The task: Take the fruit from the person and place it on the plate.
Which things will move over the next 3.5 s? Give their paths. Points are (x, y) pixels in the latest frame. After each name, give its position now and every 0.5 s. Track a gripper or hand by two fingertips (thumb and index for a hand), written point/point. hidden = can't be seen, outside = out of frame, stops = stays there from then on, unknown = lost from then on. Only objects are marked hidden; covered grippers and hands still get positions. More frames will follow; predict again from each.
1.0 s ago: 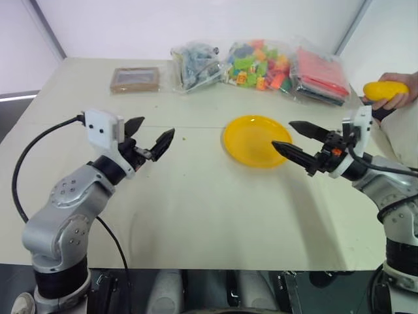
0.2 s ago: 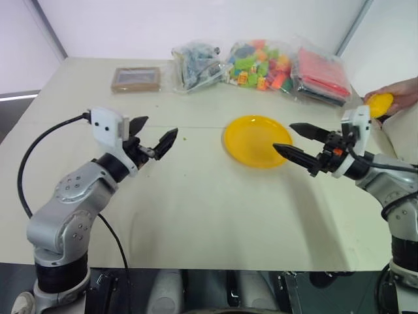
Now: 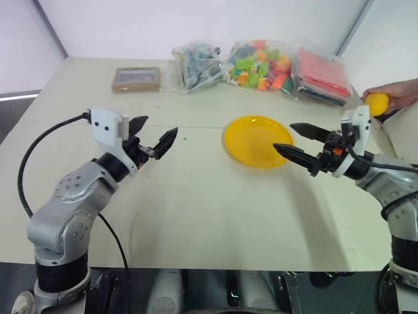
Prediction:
yellow mango: (376, 104) (348, 99) (261, 47) (256, 40) (256, 36) (254, 52) (253, 98) (255, 135)
left gripper: (148, 116)/(178, 128) (152, 114)/(181, 125) (154, 108)/(184, 119) (159, 107)/(188, 119) stops
right gripper: (273, 144)/(290, 125) (272, 141)/(290, 123) (268, 122)/(288, 109) (250, 79)/(274, 74) (243, 57)/(267, 54) (243, 71)/(262, 65) (243, 113)/(261, 102) (244, 145)/(261, 133)
person's hand: (387, 110)/(363, 99) (337, 86)/(331, 90) (247, 34)/(241, 40) (243, 28)/(236, 32) (244, 25)/(237, 28) (292, 52)/(278, 56) (369, 112)/(339, 110) (377, 135)/(337, 123)

